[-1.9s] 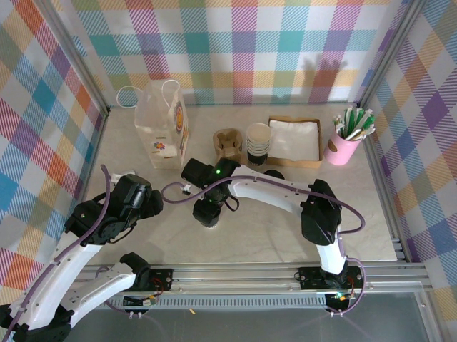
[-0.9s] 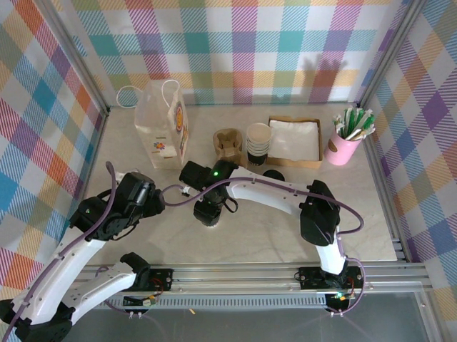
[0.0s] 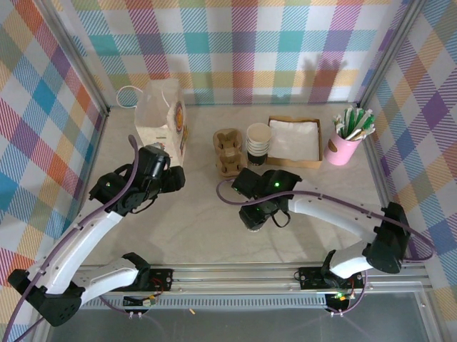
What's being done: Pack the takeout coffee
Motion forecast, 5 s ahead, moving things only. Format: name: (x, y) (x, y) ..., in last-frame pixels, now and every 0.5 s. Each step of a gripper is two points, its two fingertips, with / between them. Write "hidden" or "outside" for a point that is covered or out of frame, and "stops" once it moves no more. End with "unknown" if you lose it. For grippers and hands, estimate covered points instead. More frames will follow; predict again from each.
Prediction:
black lidded coffee cup: (254, 217) (286, 205) (313, 192) (340, 187) (349, 187) stops
robot's left gripper: (155, 177)/(177, 174) (162, 165)/(183, 162) (164, 160)/(185, 157) (164, 157)/(187, 154) (164, 156)/(187, 154) (163, 156)/(185, 153) (162, 156)/(185, 154) (156, 142)/(180, 140) (151, 148)/(172, 145) (137, 147)/(160, 144) (135, 132)/(157, 128)
robot's right gripper: (249, 218)/(264, 207) (281, 204)/(299, 200) (309, 189)/(327, 191) (336, 179)/(353, 184) (345, 178)/(363, 185) (341, 177)/(366, 187) (341, 177)/(367, 186) (350, 163)/(373, 173) (316, 163)/(339, 169) (270, 179)/(292, 178) (238, 164)/(255, 160)

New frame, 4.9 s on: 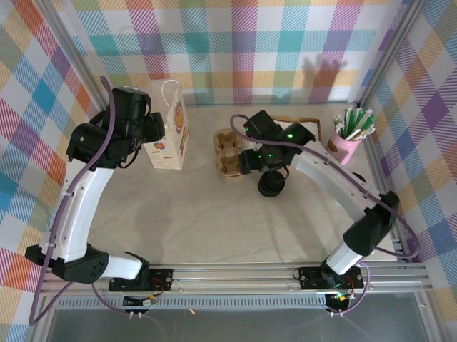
robot's left gripper: (131, 126)/(153, 122) (125, 161)/(146, 155) (123, 173)/(144, 167) (125, 174)/(147, 169) (126, 175)/(148, 171) (126, 175)/(147, 171) (124, 175)/(146, 172) (123, 175)/(145, 172) (121, 174)/(144, 171) (111, 163)/(136, 159) (107, 152)/(133, 148)
robot's right gripper: (244, 168)/(263, 164) (224, 157)/(236, 153) (216, 151)/(227, 147) (222, 150)/(232, 146) (223, 150)/(233, 147) (223, 153)/(234, 150) (225, 152)/(235, 150) (226, 152)/(234, 150) (226, 152)/(234, 150) (229, 150)/(236, 148) (225, 147)/(233, 145)

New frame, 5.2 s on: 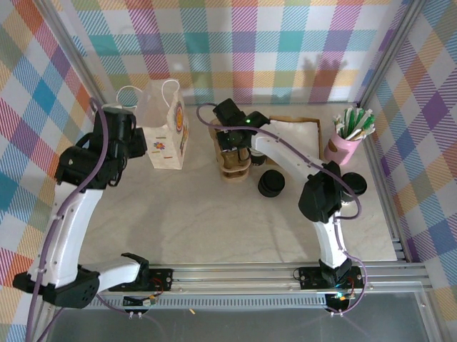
white printed paper bag: (163, 125) (163, 125) (163, 125) (163, 125) (164, 125) (166, 124) (170, 140) (179, 181) (179, 191) stops
brown pulp cup carrier: (230, 145) (231, 144) (228, 137) (228, 141) (229, 142) (231, 144) (233, 143) (245, 147) (251, 153) (251, 154) (248, 156)
robot's left gripper: (108, 140)/(134, 136) (122, 112)/(138, 108) (125, 102)/(138, 98) (133, 106)/(143, 103) (137, 106)/(144, 104) (141, 109)/(143, 108) (144, 123)/(144, 122) (151, 176)/(151, 176) (145, 186)/(155, 181) (138, 174)/(150, 169) (144, 174)/(152, 171)
robot's right gripper: (226, 144)/(234, 142) (227, 142)/(236, 140) (225, 134)/(233, 132) (224, 139)/(232, 137) (225, 141)/(234, 139) (226, 142)/(234, 139) (228, 140)/(236, 138) (242, 146)/(251, 144) (247, 153)/(256, 151) (245, 152)/(254, 151) (243, 155)/(252, 153)

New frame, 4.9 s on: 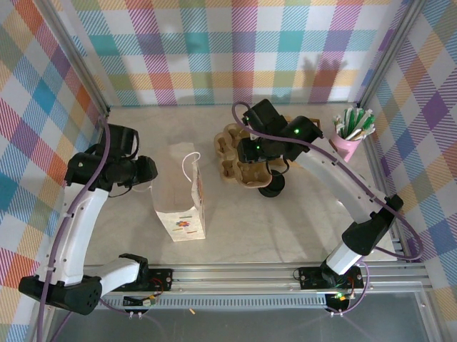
white printed paper bag: (179, 194) (179, 194) (179, 194) (179, 194) (180, 193) (179, 192) (182, 190) (192, 188) (201, 189) (205, 191) (205, 192)
brown pulp cup carrier: (248, 156) (248, 156) (248, 156) (248, 156) (248, 156) (243, 144) (235, 134) (221, 134) (203, 139) (193, 144) (188, 148)
robot's left gripper: (143, 174)/(152, 171) (145, 173)/(154, 170) (142, 172)/(154, 169) (149, 178)/(159, 175) (154, 178)/(157, 177) (154, 178)/(154, 178) (154, 179)/(154, 179) (166, 177)/(166, 177) (178, 179)/(178, 179) (179, 181)/(179, 181) (174, 182)/(179, 178)
robot's right gripper: (242, 154)/(252, 153) (244, 156)/(253, 154) (243, 155)/(253, 153) (243, 154)/(252, 153) (243, 155)/(252, 153) (241, 145)/(250, 143) (232, 131)/(241, 131) (218, 131)/(226, 131) (201, 139)/(209, 139) (188, 144)/(196, 144) (183, 148)/(191, 148)

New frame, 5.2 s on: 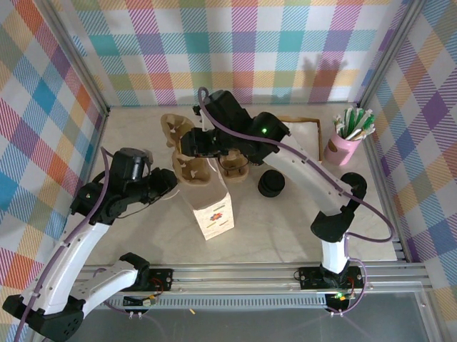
brown pulp cup carrier: (186, 150) (189, 157) (192, 164) (193, 170) (197, 175) (199, 177) (200, 179) (201, 180) (201, 181) stops
robot's left gripper: (171, 184)/(176, 180) (170, 184)/(175, 180) (168, 183)/(174, 179) (167, 182)/(173, 178) (167, 182)/(171, 178) (167, 180)/(171, 177) (166, 180)/(171, 177) stops
robot's right gripper: (183, 149)/(190, 149) (181, 155)/(189, 155) (187, 162)/(194, 161) (189, 167)/(197, 165) (192, 171)/(200, 169) (194, 173)/(202, 170) (195, 175)/(203, 172) (196, 176)/(203, 173) (196, 178)/(204, 174) (198, 182)/(206, 178) (199, 182)/(206, 178)

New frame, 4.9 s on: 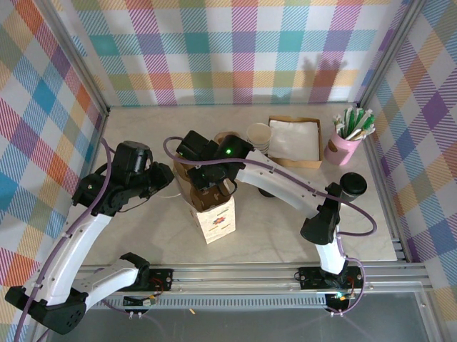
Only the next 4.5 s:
brown pulp cup carrier: (202, 183) (204, 185) (205, 187) (206, 190) (206, 191) (206, 192) stops
robot's left gripper: (165, 178)/(170, 174) (157, 164)/(165, 160) (162, 176)/(170, 172) (157, 173)/(165, 168) (165, 181)/(171, 175) (173, 183)/(180, 176) (176, 184)/(183, 178) (178, 181)/(180, 180) stops
robot's right gripper: (199, 182)/(206, 178) (200, 184)/(207, 180) (201, 186)/(208, 182) (203, 190)/(210, 186) (202, 191)/(209, 186) (202, 191)/(209, 187) stops

